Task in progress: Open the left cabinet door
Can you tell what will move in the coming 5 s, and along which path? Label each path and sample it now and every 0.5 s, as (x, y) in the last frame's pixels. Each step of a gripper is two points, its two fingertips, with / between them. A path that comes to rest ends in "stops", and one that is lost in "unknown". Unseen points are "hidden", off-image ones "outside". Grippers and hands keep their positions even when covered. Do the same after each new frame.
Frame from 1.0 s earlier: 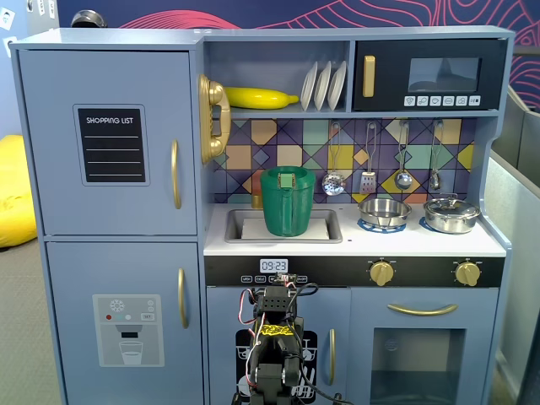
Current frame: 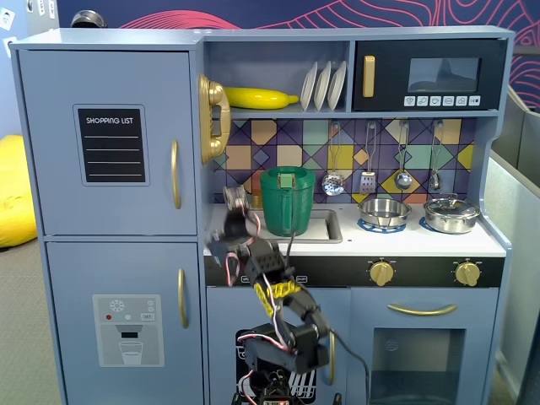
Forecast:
blue cabinet door with shopping list: (112, 144) (112, 144) (112, 144) (110, 146) (102, 151) (101, 152) (101, 152) (81, 159) (72, 161) stops
gripper: (220, 240)/(220, 240) (196, 193)/(183, 197) (183, 179)/(161, 184) (163, 177)/(142, 184) (143, 191)/(125, 200) (194, 197)/(178, 202) (195, 197)/(194, 197) (140, 214)/(140, 214) (155, 223)/(155, 224) (272, 314)/(271, 314) (285, 358)/(284, 358)

